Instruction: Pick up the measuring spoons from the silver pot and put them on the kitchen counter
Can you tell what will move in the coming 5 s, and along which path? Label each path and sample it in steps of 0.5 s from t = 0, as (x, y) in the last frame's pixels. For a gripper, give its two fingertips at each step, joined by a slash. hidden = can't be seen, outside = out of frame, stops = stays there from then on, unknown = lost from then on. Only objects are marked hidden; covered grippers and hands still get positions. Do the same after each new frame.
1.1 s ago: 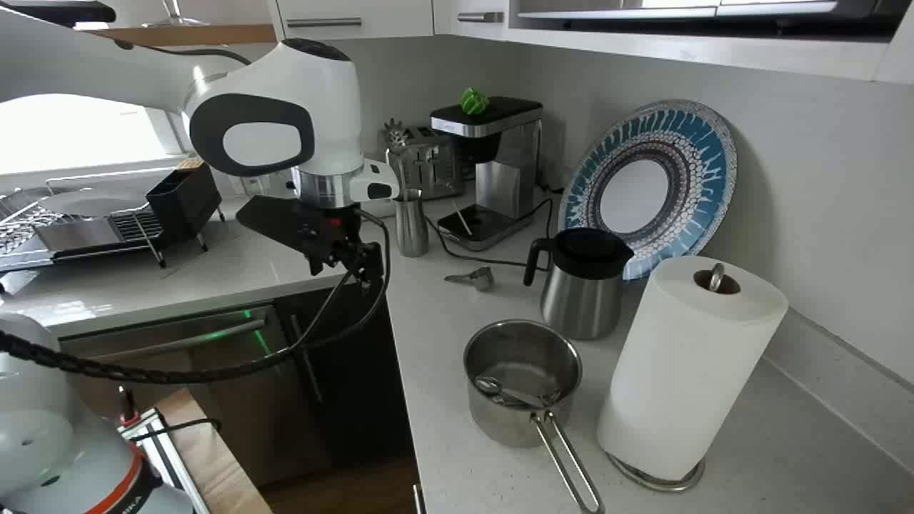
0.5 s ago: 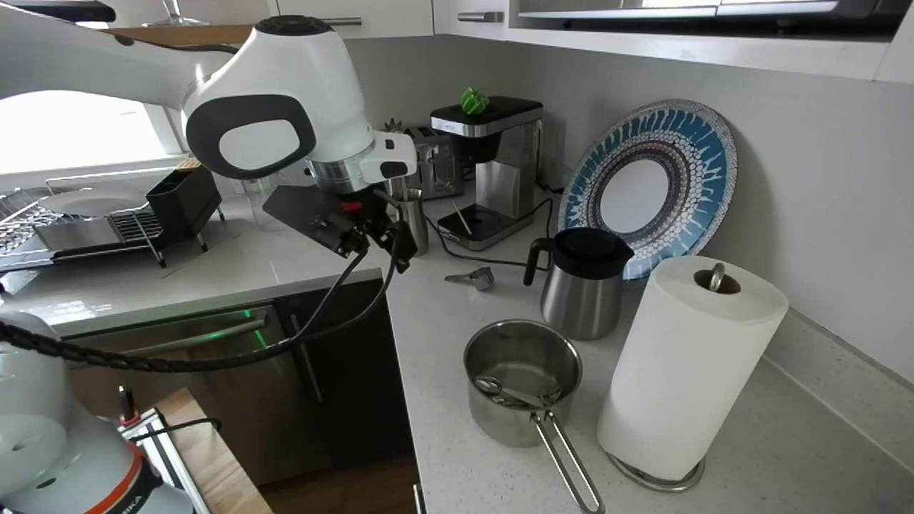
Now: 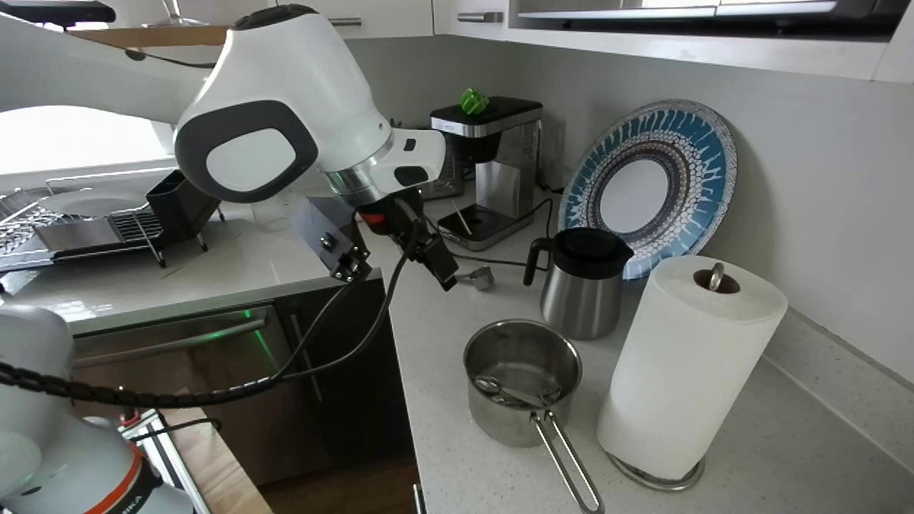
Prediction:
metal measuring spoons: (511, 394) (511, 394) (511, 394) (511, 394) (510, 394) (503, 391) (503, 391) (502, 382) (502, 372) (502, 353) (506, 304)
gripper: (450, 285)/(417, 260) (466, 308)/(433, 279) (513, 357)/(480, 322) (536, 390)/(504, 350) (531, 402)/(500, 363) (515, 416)/(485, 379) (504, 417)/(487, 396) (499, 408)/(493, 402) (507, 386)/(502, 380) (502, 352)/(497, 346) (504, 295)/(498, 289)

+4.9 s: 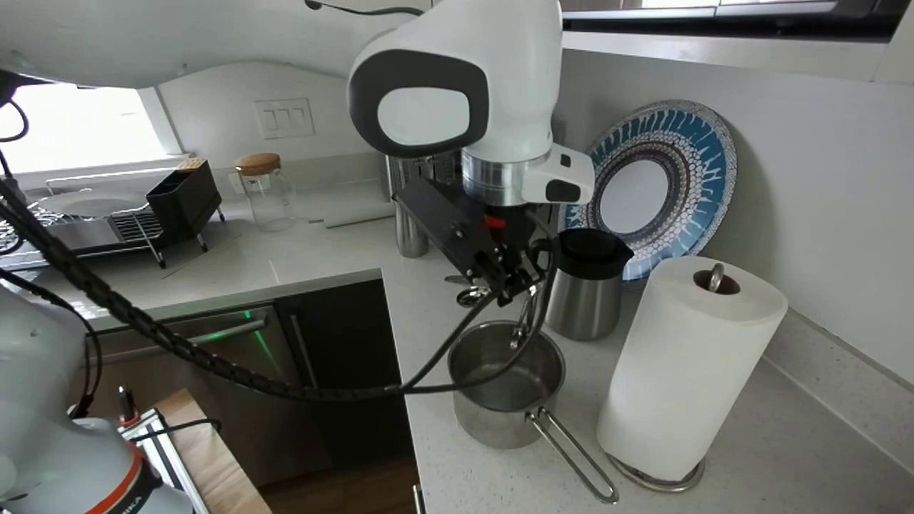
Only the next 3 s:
metal measuring spoons: (506, 307) (502, 280) (476, 231) (475, 260) (466, 277) (463, 290) (460, 303)
gripper: (504, 304)/(498, 298) (501, 275)/(495, 269) (474, 219)/(468, 216) (462, 256)/(456, 252) (459, 271)/(454, 268) (446, 287)/(441, 283) (452, 300)/(448, 297)

